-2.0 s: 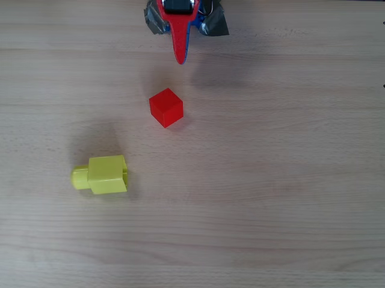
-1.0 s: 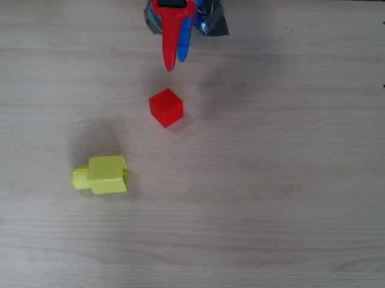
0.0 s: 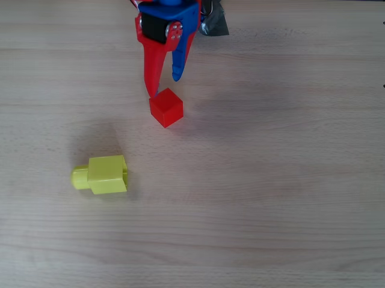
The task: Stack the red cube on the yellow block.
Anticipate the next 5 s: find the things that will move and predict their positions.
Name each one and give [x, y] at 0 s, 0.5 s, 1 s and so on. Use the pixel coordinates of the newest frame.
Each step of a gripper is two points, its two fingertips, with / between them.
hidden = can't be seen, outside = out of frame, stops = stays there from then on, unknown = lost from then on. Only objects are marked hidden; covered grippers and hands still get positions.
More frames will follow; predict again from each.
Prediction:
red cube: [167, 108] [167, 108] [167, 108] [167, 108] [170, 107] [166, 108] [136, 119] [111, 133] [106, 137] [104, 149] [101, 148]
gripper: [175, 84]/[156, 98] [171, 95]/[150, 107] [182, 76]/[156, 93] [181, 77]/[138, 101] [178, 101]/[161, 113] [176, 104]/[160, 114] [154, 111]/[135, 119] [121, 138]/[99, 145] [113, 139]/[91, 148] [107, 151]/[91, 164] [102, 151]/[92, 168]

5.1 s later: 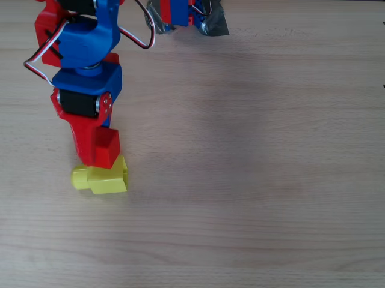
red cube: [100, 148] [101, 148] [106, 151] [111, 151] [112, 150] [113, 147] [112, 150] [111, 152] stops
gripper: [102, 145]/[92, 162] [103, 149]/[91, 166] [110, 150]/[99, 168] [114, 148]/[104, 165] [116, 147]/[104, 166] [118, 145]/[99, 172] [117, 146]/[94, 176] [120, 149]/[95, 179] [122, 152]/[96, 184] [123, 152]/[94, 186] [126, 138]/[89, 182]

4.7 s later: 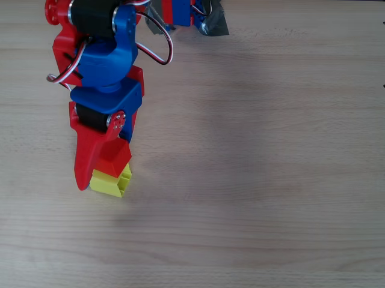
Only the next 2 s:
gripper: [124, 147]/[87, 190] [127, 135]/[88, 180] [112, 122]/[68, 167] [106, 81]/[105, 82] [167, 59]/[167, 59]

